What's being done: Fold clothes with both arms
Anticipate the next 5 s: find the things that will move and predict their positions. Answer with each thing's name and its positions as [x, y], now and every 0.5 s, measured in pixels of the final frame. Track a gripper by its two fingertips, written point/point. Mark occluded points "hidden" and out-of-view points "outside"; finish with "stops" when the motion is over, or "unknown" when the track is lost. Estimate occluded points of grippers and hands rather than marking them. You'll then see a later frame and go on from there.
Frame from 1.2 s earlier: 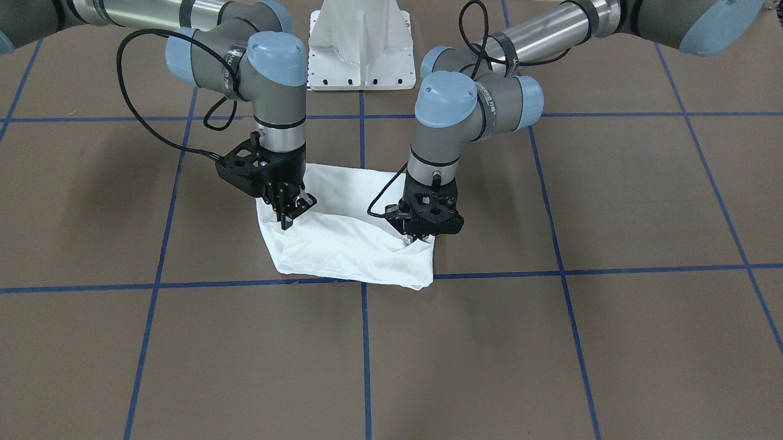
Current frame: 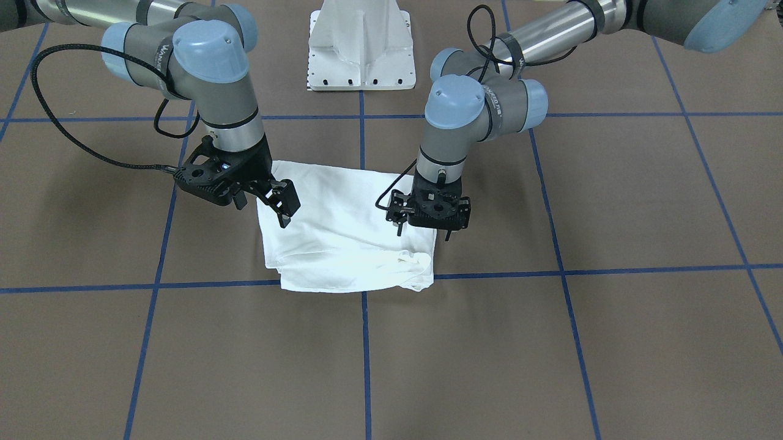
robot's left gripper: [445, 238]/[402, 233] [454, 272]/[410, 270] [460, 309]/[412, 310] [496, 300]/[446, 292] [543, 282]/[494, 268] [549, 281]/[500, 266] [548, 281]/[499, 265] [558, 260]/[508, 242] [675, 222]/[618, 199] outside/[748, 172] outside
robot's right gripper: [284, 224]/[244, 208] [286, 223]/[246, 207] [288, 222]/[248, 207] [300, 223]/[257, 211] [330, 249]/[288, 239] [348, 246]/[306, 238] [340, 246]/[297, 240] [277, 263]/[227, 262] [138, 233]/[81, 243] [36, 178]/outside outside

